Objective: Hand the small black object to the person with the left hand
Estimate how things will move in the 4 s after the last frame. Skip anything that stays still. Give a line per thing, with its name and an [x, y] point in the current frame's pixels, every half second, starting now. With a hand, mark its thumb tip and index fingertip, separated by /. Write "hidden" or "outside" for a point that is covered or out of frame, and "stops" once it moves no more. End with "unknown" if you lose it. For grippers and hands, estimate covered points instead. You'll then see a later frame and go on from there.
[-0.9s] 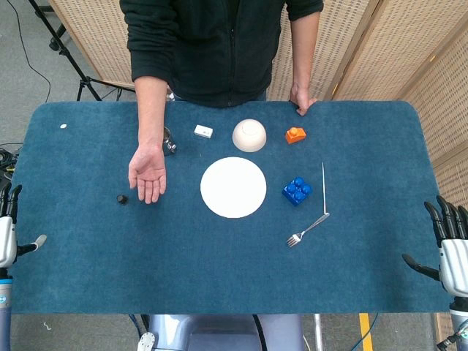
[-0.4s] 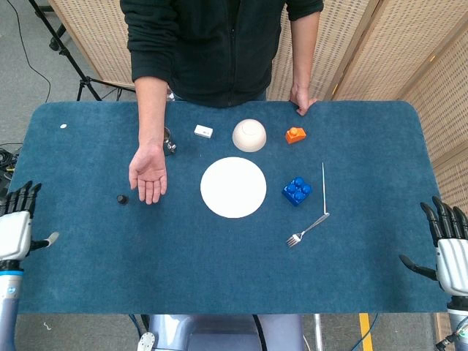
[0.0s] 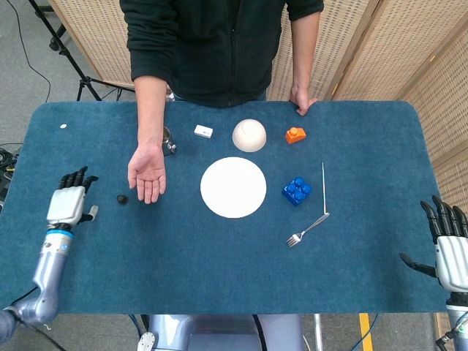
small black round object: [122, 199] [122, 199] [122, 199] [120, 200] [103, 184] [119, 181] [139, 183] [145, 183] [147, 183]
left robot hand: [97, 207]/[98, 178] [116, 205]/[119, 187] [120, 204]/[123, 192] [119, 203]/[122, 195] [102, 190]/[104, 180] [117, 187]/[121, 176] [137, 189]/[139, 178] [114, 198]/[104, 163] [93, 205]/[75, 151]

